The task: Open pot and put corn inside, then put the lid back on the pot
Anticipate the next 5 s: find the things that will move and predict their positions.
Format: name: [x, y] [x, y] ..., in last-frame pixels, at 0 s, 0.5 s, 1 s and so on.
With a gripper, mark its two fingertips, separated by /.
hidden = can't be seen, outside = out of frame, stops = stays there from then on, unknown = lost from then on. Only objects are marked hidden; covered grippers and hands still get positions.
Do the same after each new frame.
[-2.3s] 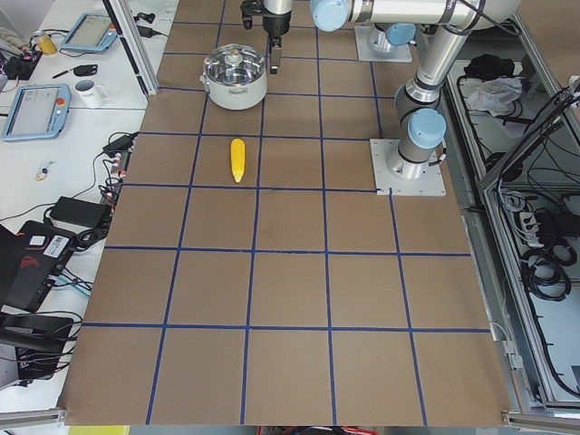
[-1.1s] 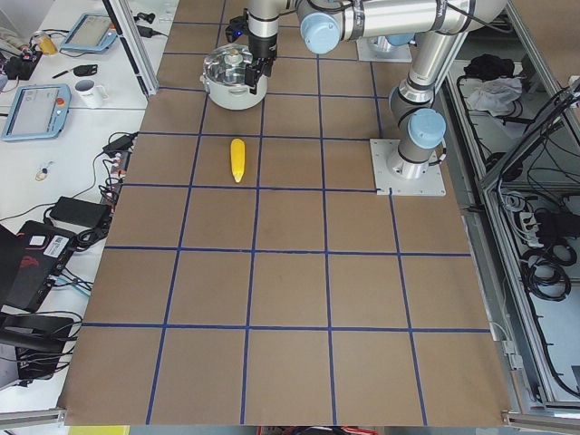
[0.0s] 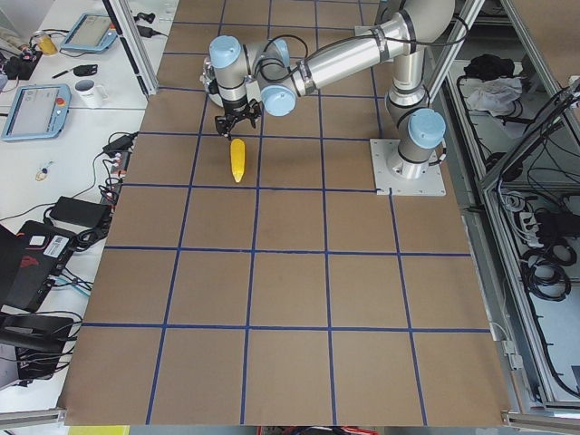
yellow corn cob: [237, 160] [237, 160] [237, 160] [237, 160] [237, 160] [237, 160] [234, 146] [230, 130] [227, 113] [227, 91] [228, 76]
glass pot lid: [234, 63] [234, 63] [234, 63] [234, 63] [234, 63] [234, 63] [234, 62] [234, 61] [235, 56] [241, 30] [250, 18]
robot's left gripper: [231, 140]/[253, 129] [232, 154]/[254, 143] [227, 161]/[250, 153] [227, 162]/[250, 156] [225, 165]/[248, 160] [226, 163]/[247, 158] [230, 158]/[241, 156] [223, 133]/[234, 133] [223, 112]/[232, 113] [223, 92]/[232, 93] [218, 69]/[227, 71]
robot's right gripper: outside outside outside outside [240, 12]/outside [231, 52]/[232, 39] [229, 60]/[231, 49] [228, 60]/[229, 52] [227, 57]/[228, 50] [235, 28]/[235, 21] outside

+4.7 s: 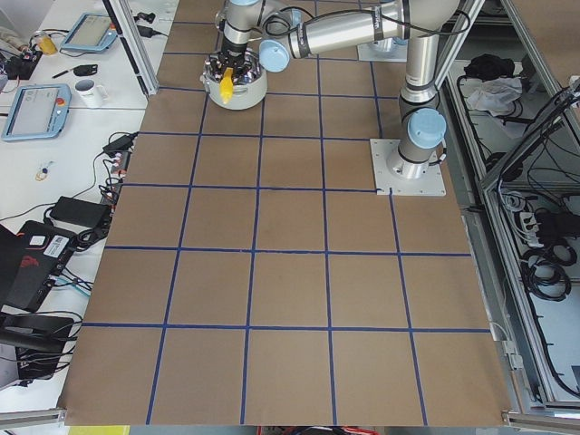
yellow corn cob: [227, 84] [228, 73] [230, 61] [229, 59] [230, 61] [230, 65] [230, 71] stops
glass pot lid: [243, 22] [253, 17] [263, 12] [266, 11] [266, 11] [266, 11] [265, 11] [260, 14] [248, 24] [238, 47] [235, 58]
robot's left gripper: [221, 84]/[230, 86] [218, 63]/[226, 65] [225, 57]/[233, 59] [223, 55]/[231, 57] [224, 61]/[232, 63] [222, 60]/[235, 62] [217, 51]/[238, 54] [213, 48]/[236, 48] [210, 70]/[231, 61] [228, 80]/[238, 62] [246, 88]/[248, 70]
robot's right gripper: [241, 14]/[242, 7] outside outside outside outside outside outside outside outside [233, 40]/[235, 33] [230, 54]/[232, 48]

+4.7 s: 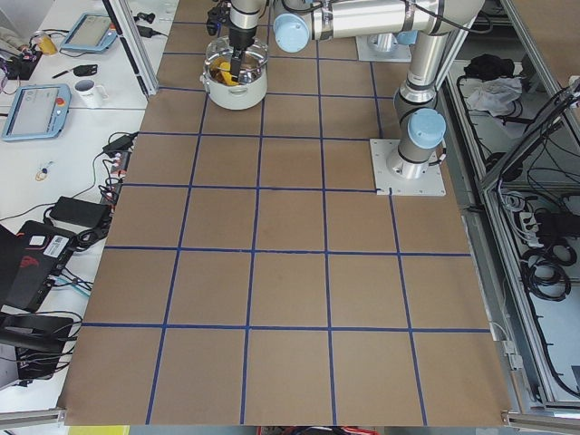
robot's left gripper: [235, 82]/[240, 63] [250, 90]/[252, 73] [256, 91]/[257, 74] [258, 89]/[259, 72] [261, 92]/[262, 75] [261, 92]/[262, 76] [261, 91]/[262, 74] [264, 80]/[263, 61] stops
robot's right gripper: [232, 47]/[233, 40] [230, 56]/[231, 49] [230, 58]/[231, 51] [229, 59]/[231, 52] [229, 58]/[231, 52] [228, 58]/[229, 51] [227, 59]/[229, 53] [228, 60]/[229, 53] [229, 60]/[231, 54] [229, 60]/[231, 53] [237, 35]/[239, 23]

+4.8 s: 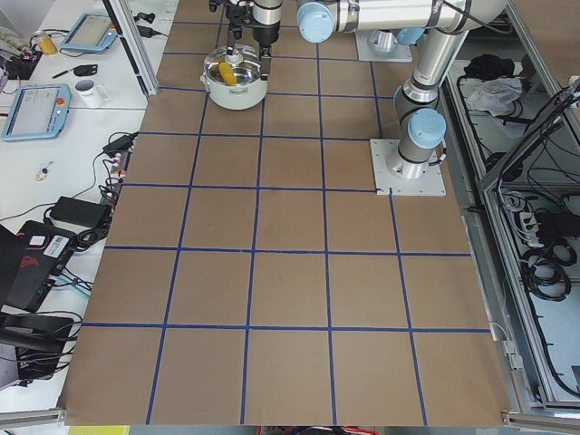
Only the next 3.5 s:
robot's right gripper: [229, 55]/[232, 44] [255, 3]/outside outside stops

